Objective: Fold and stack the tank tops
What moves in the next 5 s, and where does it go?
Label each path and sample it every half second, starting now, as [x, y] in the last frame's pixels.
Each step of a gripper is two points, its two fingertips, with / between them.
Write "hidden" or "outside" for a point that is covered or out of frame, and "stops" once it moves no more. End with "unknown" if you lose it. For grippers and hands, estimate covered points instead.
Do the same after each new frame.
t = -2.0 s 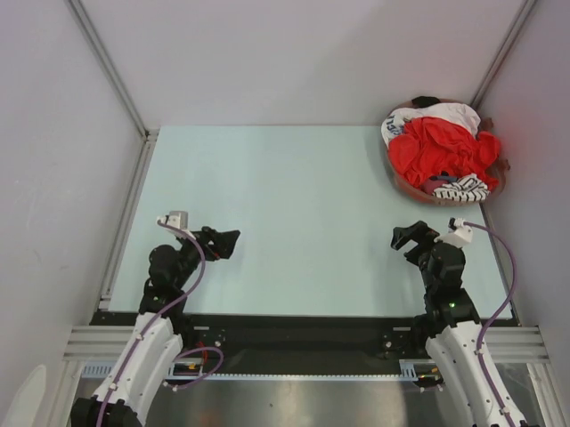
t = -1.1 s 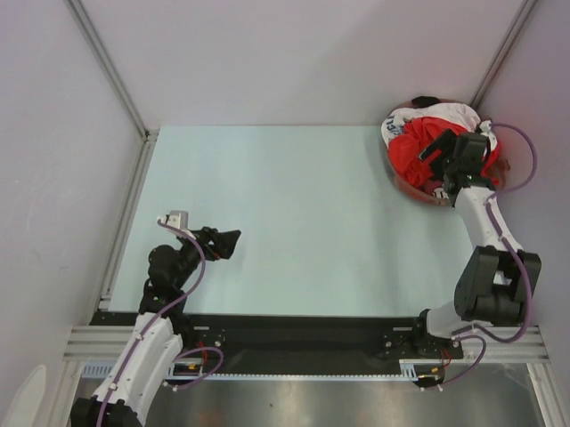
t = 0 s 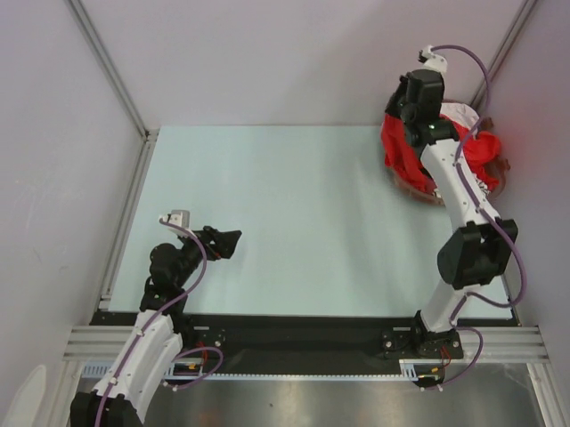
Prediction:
red tank top: [436, 153] [381, 147] [329, 186] [310, 205] [313, 208] [313, 208] [314, 208] [313, 210] [293, 226] [283, 235] [283, 235]
robot's left gripper: [217, 230]/[239, 230] [216, 228]/[238, 230] [216, 225]/[237, 230] [227, 233]/[247, 237] [246, 230]/[267, 234] [263, 235]/[285, 236] [272, 235]/[295, 235] [276, 211]/[276, 211] [191, 199]/[192, 199] [188, 225]/[212, 209] [227, 229]/[254, 222]
robot's right gripper: [394, 98]/[394, 98] [365, 68]/[365, 68] [277, 122]/[277, 122] [237, 117]/[262, 111] [333, 177]/[354, 179] [381, 212]/[404, 227] [388, 219]/[388, 219] [399, 186]/[399, 186] [391, 199]/[407, 210] [381, 230]/[391, 236] [372, 253]/[382, 259]

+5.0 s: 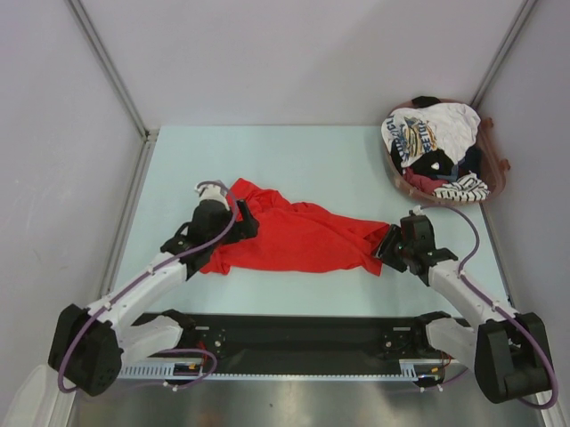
red tank top: [283, 235] [283, 235] [283, 235] [285, 234] [285, 234] [285, 234] [285, 234] [285, 234] [285, 233] [291, 231] [298, 229]
robot's left gripper: [229, 229]/[256, 222] [233, 227]/[261, 222] [226, 228]/[253, 221] [243, 217]/[272, 218] [280, 211]/[307, 217] [284, 211]/[311, 219] [279, 206]/[306, 213] [276, 208]/[303, 215] [266, 209]/[294, 216] [228, 235]/[257, 234] [234, 256]/[248, 253]
robot's right gripper: [372, 253]/[382, 259] [367, 248]/[375, 252] [368, 249]/[368, 249] [382, 220]/[382, 220] [379, 224]/[380, 225] [385, 224]/[392, 229] [381, 241]/[390, 247] [381, 245]/[382, 246] [386, 229]/[386, 229] [419, 214]/[419, 214] [415, 213]/[415, 213]

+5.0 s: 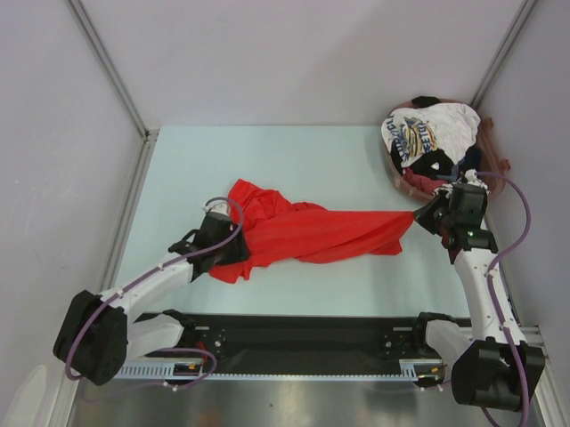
red tank top: [298, 230] [297, 229] [296, 229] [296, 223] [297, 209] [286, 197] [280, 201] [288, 241] stops
robot's left gripper: [232, 256]/[248, 252] [224, 241]/[224, 241] [163, 213]/[163, 213] [153, 180]/[153, 180] [154, 166]/[154, 166] [119, 140]/[119, 140] [154, 126]/[154, 126] [190, 185]/[190, 185] [184, 163]/[203, 148] [238, 196]/[253, 190] [247, 213]/[261, 206]
robot's right gripper: [415, 213]/[415, 213] [414, 220]/[414, 220] [424, 219]/[424, 219] [434, 203]/[434, 203] [445, 194]/[445, 194] [453, 174]/[453, 174] [451, 150]/[451, 150] [423, 198]/[423, 198] [426, 189]/[426, 189] [426, 186]/[426, 186] [426, 185]/[426, 185]

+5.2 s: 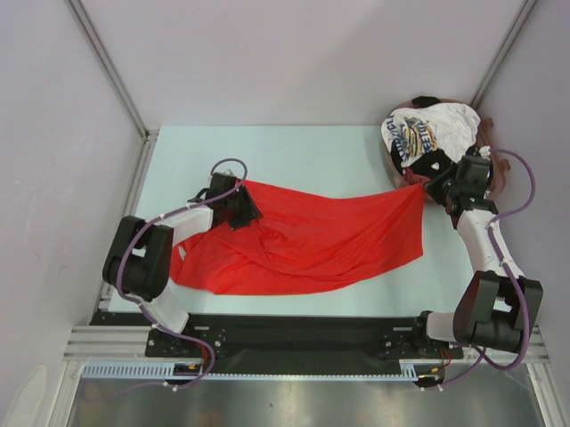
red tank top: [287, 240] [287, 240] [287, 240] [286, 234] [279, 194] [264, 199] [269, 272] [277, 245] [279, 199] [278, 186] [278, 193]
robot's left gripper: [250, 222]/[262, 216] [263, 224]/[269, 221] [261, 219]/[262, 219] [257, 207]/[257, 207] [187, 112]/[187, 112] [92, 114]/[92, 114] outside [175, 113]/[175, 113] [194, 94]/[194, 94] [191, 103]/[210, 87] [208, 124]/[230, 110]
robot's right gripper: [426, 184]/[426, 184] [426, 185]/[426, 185] [426, 185]/[426, 185] [424, 185]/[424, 185] [421, 115]/[421, 115] [468, 95]/[468, 95] outside [416, 105]/[416, 105] [378, 93]/[378, 93] [368, 77]/[381, 90] [354, 109]/[364, 115]

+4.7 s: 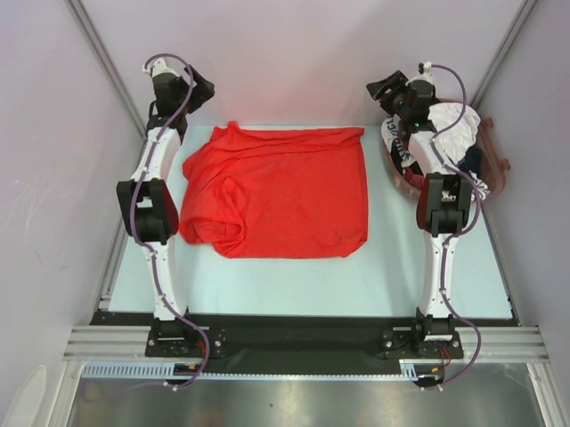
robot's left gripper: [193, 100]/[213, 85] [209, 150]/[233, 136] [203, 219]/[227, 207] [208, 222]/[231, 209] [208, 222]/[232, 210] [216, 222]/[240, 211] [232, 221]/[257, 214] [275, 214]/[300, 219] [283, 215]/[307, 222] [276, 211]/[301, 216] [272, 208]/[297, 213]
robot's right gripper: [367, 87]/[377, 95] [349, 145]/[361, 149] [369, 214]/[379, 218] [361, 231]/[370, 235] [353, 232]/[360, 234] [350, 229]/[361, 231] [351, 231]/[351, 231] [343, 208]/[346, 210] [349, 215]/[353, 217] [342, 224]/[349, 225] [348, 227]/[348, 227]

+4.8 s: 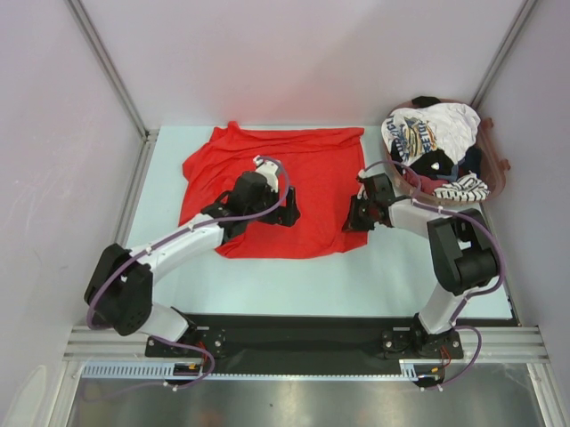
red tank top: [278, 193] [278, 193] [283, 197] [288, 200] [290, 201] [290, 201] [290, 201] [285, 203] stops
robot's left gripper: [273, 208]/[298, 213] [257, 213]/[285, 216] [213, 236]/[239, 227] [193, 239]/[213, 223] [199, 236]/[212, 219] [202, 240]/[215, 221] [208, 232]/[222, 214] [168, 235]/[178, 211] [142, 213]/[157, 188] [166, 186]/[184, 166] [182, 186]/[196, 166]
robot's right gripper: [344, 229]/[344, 229] [359, 235]/[359, 235] [376, 262]/[376, 262] [392, 263]/[392, 263] [394, 262]/[394, 262] [393, 262]/[393, 262] [392, 262]/[392, 262] [399, 259]/[399, 259] [396, 258]/[401, 262] [390, 241]/[400, 248] [372, 236]/[381, 242]

